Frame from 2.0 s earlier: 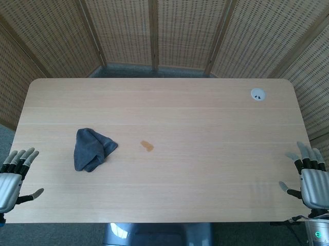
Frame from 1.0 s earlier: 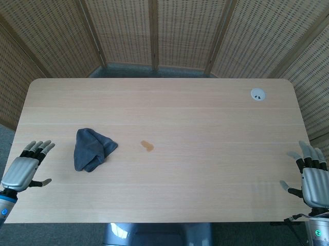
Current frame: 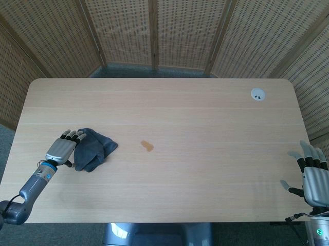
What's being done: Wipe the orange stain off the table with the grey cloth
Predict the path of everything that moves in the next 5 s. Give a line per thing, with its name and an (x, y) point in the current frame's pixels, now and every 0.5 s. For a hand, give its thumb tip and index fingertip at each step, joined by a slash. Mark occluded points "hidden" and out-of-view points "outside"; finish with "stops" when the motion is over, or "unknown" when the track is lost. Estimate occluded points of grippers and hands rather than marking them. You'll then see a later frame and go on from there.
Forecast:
grey cloth: (93, 149) (94, 150) (92, 152) (104, 148) (121, 144) (143, 143) (154, 145) (143, 145) (127, 143) (136, 143) (148, 143)
left hand: (75, 165)/(86, 135) (80, 166)/(93, 143) (82, 162)/(90, 148) (93, 153)/(101, 141) (113, 146)/(121, 135) (138, 144)/(146, 134) (149, 147)/(156, 138) (134, 148)/(141, 138) (114, 146)/(121, 135) (130, 147)/(137, 136) (145, 147)/(152, 137)

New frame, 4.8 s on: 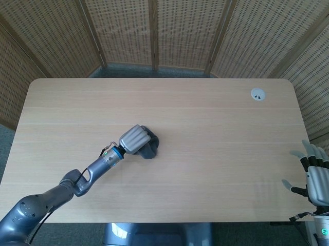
grey cloth: (144, 143) (154, 143) (156, 144) (140, 142) (111, 135) (91, 130) (115, 134) (146, 144) (150, 148) (137, 146) (111, 138)
left hand: (141, 147)/(149, 137) (151, 147)/(158, 136) (147, 146)/(155, 135) (126, 142)/(133, 131) (96, 134)/(104, 122) (79, 127)/(86, 114) (105, 130)/(113, 117) (138, 139)/(146, 128) (138, 146)/(146, 135) (120, 144)/(128, 132) (95, 134)/(102, 122)
right hand: (283, 180)/(290, 152) (282, 180)/(289, 152) (282, 180)/(289, 152) (282, 181)/(288, 152) (281, 181)/(287, 152) (280, 182)/(286, 153) (279, 182)/(285, 153) stops

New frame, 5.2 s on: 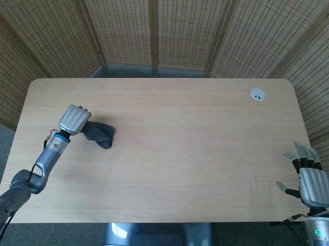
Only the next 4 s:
grey cloth: (97, 133) (124, 134) (152, 149) (143, 149) (114, 140) (85, 129) (83, 134) (82, 139) (82, 139)
left hand: (82, 128)/(90, 115) (114, 129)/(122, 116) (143, 142)/(152, 131) (128, 144)/(136, 133) (98, 137)/(107, 125) (72, 126)/(79, 112) (66, 135)/(75, 112) (57, 147)/(65, 112) (50, 150)/(51, 114)

